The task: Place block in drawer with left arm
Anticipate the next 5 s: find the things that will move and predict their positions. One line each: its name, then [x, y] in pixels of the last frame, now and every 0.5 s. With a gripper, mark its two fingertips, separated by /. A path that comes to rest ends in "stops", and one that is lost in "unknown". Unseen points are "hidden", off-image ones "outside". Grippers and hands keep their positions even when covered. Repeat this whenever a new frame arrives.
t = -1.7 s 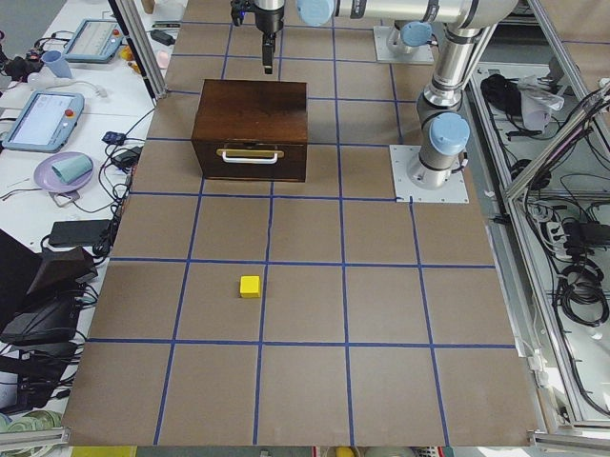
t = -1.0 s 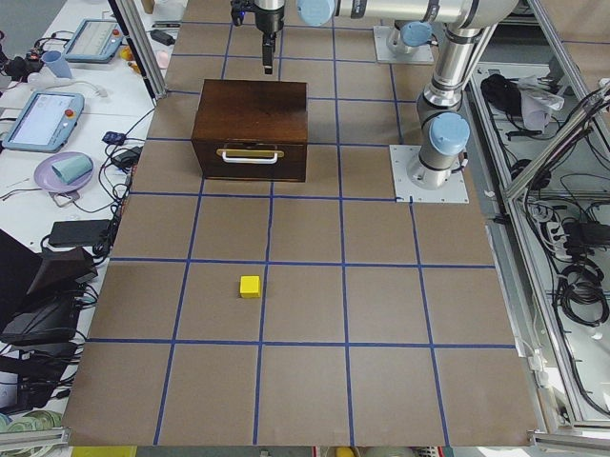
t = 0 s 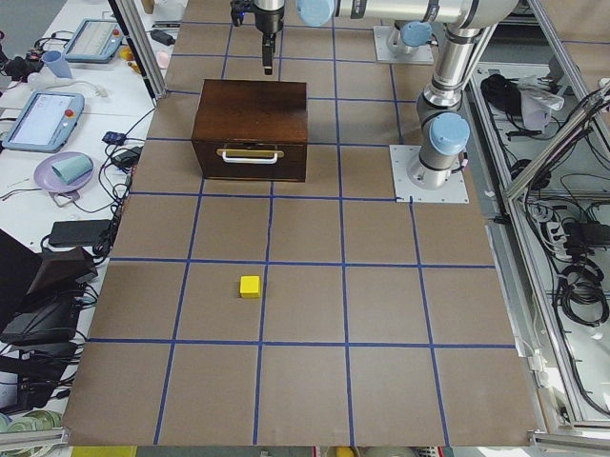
robot's left gripper: [268, 74]/[270, 55] [266, 75]/[268, 56] [258, 99]/[261, 78] [250, 140]/[255, 116] [247, 165]/[253, 140] [246, 174]/[251, 147] [246, 180]/[249, 153] [247, 181]/[248, 155] [249, 183]/[248, 156] stops

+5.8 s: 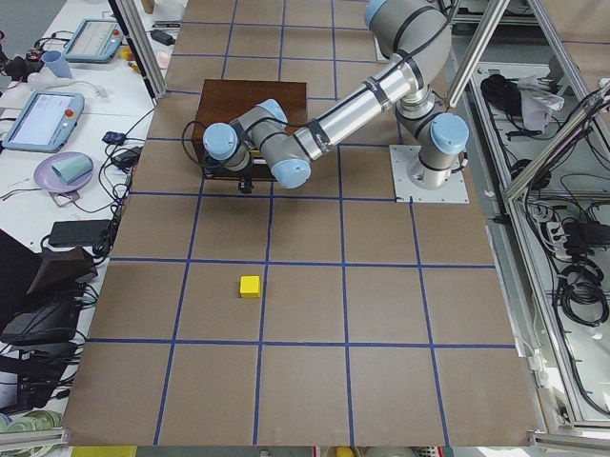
robot's left gripper: [251, 186]/[250, 161] [250, 186]/[250, 164] [250, 187]/[249, 165] [250, 190]/[250, 168] [250, 193]/[250, 173] [251, 196]/[251, 176] [251, 196]/[251, 176] [251, 199]/[251, 179] [249, 201]/[249, 181] [249, 205]/[250, 185] [249, 207]/[250, 188]

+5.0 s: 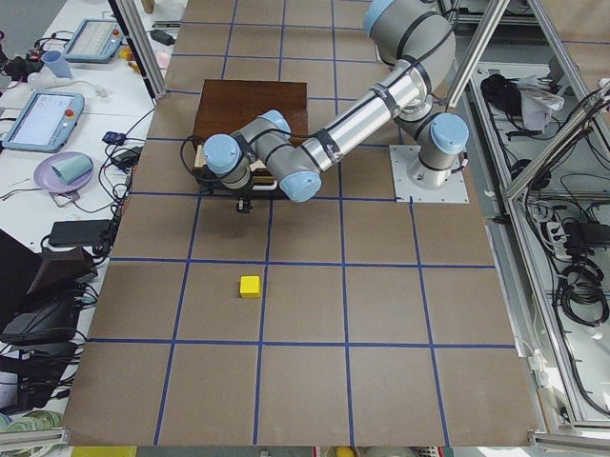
robot's left gripper: [249, 207]/[250, 188] [249, 210]/[250, 190] [250, 214]/[251, 195] [251, 215]/[252, 196] [251, 218]/[253, 198] [251, 218]/[253, 197] [251, 220]/[252, 193] [250, 236]/[252, 207] [242, 260]/[247, 232] [240, 286]/[246, 257] [244, 297]/[250, 268]

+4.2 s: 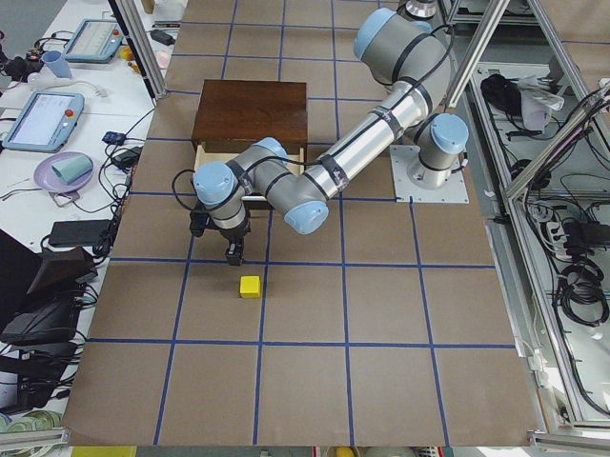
yellow block: [250, 287] [250, 287] [250, 287] [250, 287] [250, 286] [251, 280] [253, 274] [255, 247] [258, 206] [257, 179] [256, 154]
robot's left gripper: [240, 268]/[246, 239] [241, 291]/[247, 262] [245, 298]/[251, 270] [249, 301]/[255, 273] [251, 300]/[256, 277] [251, 297]/[255, 280] [252, 288]/[255, 271] [256, 259]/[260, 242] [259, 217]/[262, 201] [257, 175]/[257, 160] [260, 165]/[260, 150]

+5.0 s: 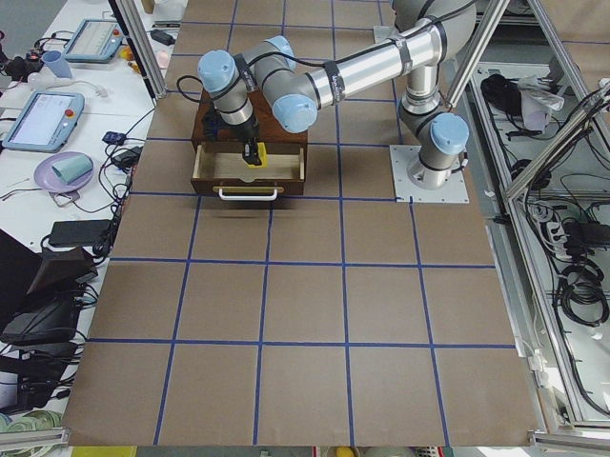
yellow block: [256, 154] [256, 158] [256, 162] [255, 166] stops
robot's left gripper: [259, 164]/[260, 150] [259, 171]/[259, 157] [257, 174]/[257, 160] [256, 174]/[255, 152] [257, 161]/[257, 136] [269, 134]/[268, 109] [285, 120]/[281, 95] [279, 104]/[275, 81] [274, 82]/[273, 61] [273, 78]/[275, 60] [271, 77]/[271, 57]

